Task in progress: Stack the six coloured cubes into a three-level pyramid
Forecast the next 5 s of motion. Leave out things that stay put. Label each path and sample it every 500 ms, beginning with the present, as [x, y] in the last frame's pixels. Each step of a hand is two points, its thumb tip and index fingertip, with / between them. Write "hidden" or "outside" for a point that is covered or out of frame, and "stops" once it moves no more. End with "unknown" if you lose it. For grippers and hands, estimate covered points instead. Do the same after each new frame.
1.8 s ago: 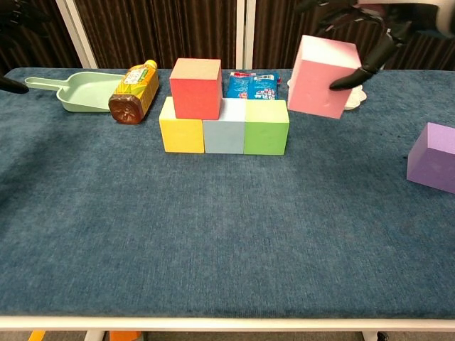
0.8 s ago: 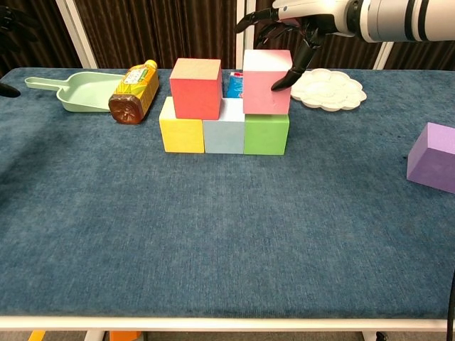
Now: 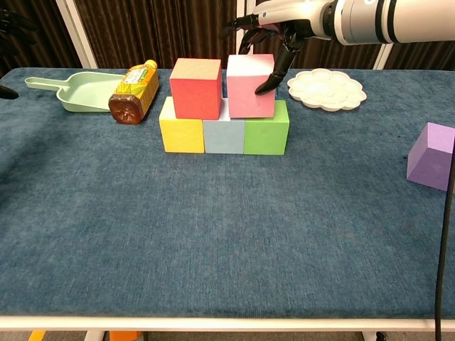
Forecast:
pink cube: [250, 85] [245, 87] [243, 87] stops
purple cube: [439, 158] [439, 158] [439, 158] [439, 158] [439, 158] [439, 158] [439, 158] [439, 158] [439, 158] [439, 158] [425, 155]
left robot hand: [18, 96]/[36, 43] [17, 98]/[36, 45] [18, 99]/[36, 47] [17, 99]/[36, 47] [16, 100]/[34, 48] [14, 101]/[32, 49] [13, 100]/[30, 48] [7, 95]/[25, 40] [5, 98]/[23, 41] [7, 108]/[26, 51] [6, 108]/[25, 52]
right robot hand: [255, 92]/[240, 55] [251, 95]/[235, 57] [248, 95]/[233, 57] [247, 96]/[232, 58] [245, 96]/[230, 58] [246, 97]/[229, 58] [253, 91]/[238, 44] [340, 84]/[319, 27] [439, 118]/[406, 69] [452, 164]/[433, 116] [433, 166]/[415, 123]

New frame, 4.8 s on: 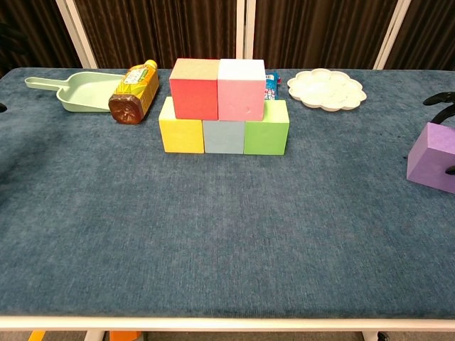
purple cube: [439, 158] [396, 150] [361, 144] [360, 145] [360, 145] [369, 99] [362, 45] [286, 21] [237, 27] [217, 36] [214, 40]
left robot hand: [6, 109]/[25, 53] [6, 107]/[24, 51] [6, 106]/[24, 51] [6, 105]/[24, 49] [3, 104]/[21, 49] [1, 101]/[16, 45] [0, 99]/[11, 42] [0, 101]/[9, 45] [0, 101]/[6, 45] outside outside
right robot hand: [446, 171]/[431, 126] [407, 156]/[383, 117] [374, 150]/[342, 114] [379, 156]/[343, 115] [374, 160]/[340, 119] [382, 112]/[355, 71] [375, 52]/[356, 12] [292, 21]/[277, 0] [238, 30]/[224, 0] [218, 41]/[206, 5] [215, 46]/[203, 10]

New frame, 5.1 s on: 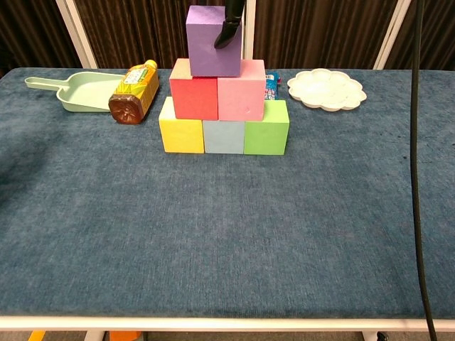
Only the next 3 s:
right robot hand: [215, 47]/[203, 11] [214, 47]/[201, 10] [215, 47]/[202, 10] [214, 51]/[201, 13] [215, 53]/[201, 13] [221, 44]/[203, 7] [287, 27]/[267, 1]

